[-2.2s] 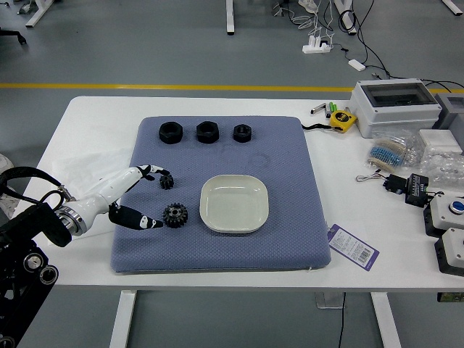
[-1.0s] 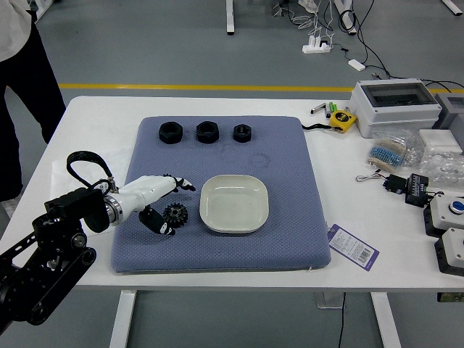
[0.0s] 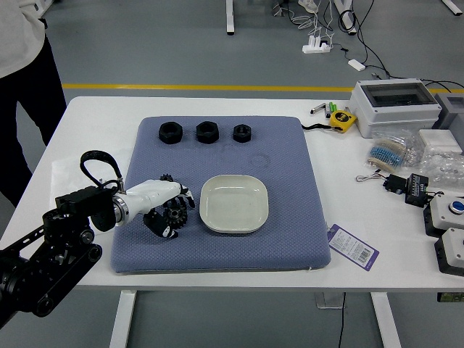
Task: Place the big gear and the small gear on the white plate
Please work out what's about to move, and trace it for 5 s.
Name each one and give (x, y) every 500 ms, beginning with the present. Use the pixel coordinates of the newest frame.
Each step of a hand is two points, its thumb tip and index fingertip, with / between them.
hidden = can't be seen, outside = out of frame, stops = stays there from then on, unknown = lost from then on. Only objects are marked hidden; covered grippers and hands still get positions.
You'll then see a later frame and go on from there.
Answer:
big black gear: (175, 215) (175, 214) (180, 206) (208, 193) (239, 199) (229, 196) (227, 201) (230, 207) stops
white and black robot hand: (176, 236)/(194, 207) (178, 233)/(188, 214) (183, 222)/(192, 204) (209, 204)/(218, 188) (243, 211)/(251, 195) (232, 207)/(239, 192) (233, 215)/(241, 192) (244, 218)/(256, 181) (211, 198)/(221, 161) (187, 193)/(198, 164) (171, 192)/(183, 172)

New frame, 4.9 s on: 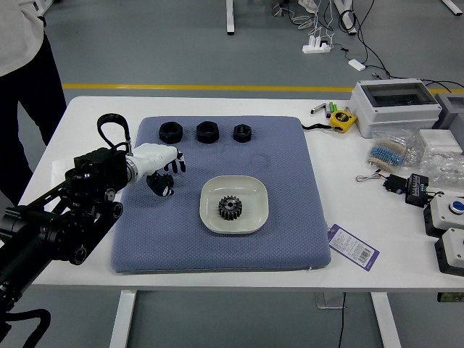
small black gear: (167, 181) (167, 181) (165, 182) (165, 183) (176, 175) (204, 176) (220, 184) (219, 193) stops
white and black robot hand: (173, 193)/(184, 171) (167, 190)/(177, 176) (165, 191)/(173, 179) (166, 192)/(173, 182) (177, 184)/(184, 175) (204, 185)/(213, 175) (220, 193)/(232, 176) (222, 197)/(239, 159) (218, 173)/(222, 132) (191, 151)/(178, 123) (162, 150)/(153, 133)

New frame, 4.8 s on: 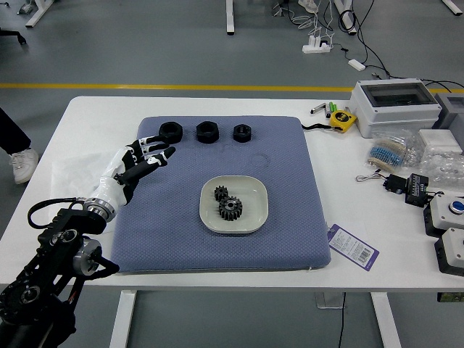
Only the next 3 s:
white and black robot hand: (174, 149)/(165, 138) (144, 151)/(133, 125) (135, 151)/(126, 126) (130, 144)/(119, 124) (116, 128)/(113, 120) (93, 116)/(107, 116) (86, 114)/(107, 116)

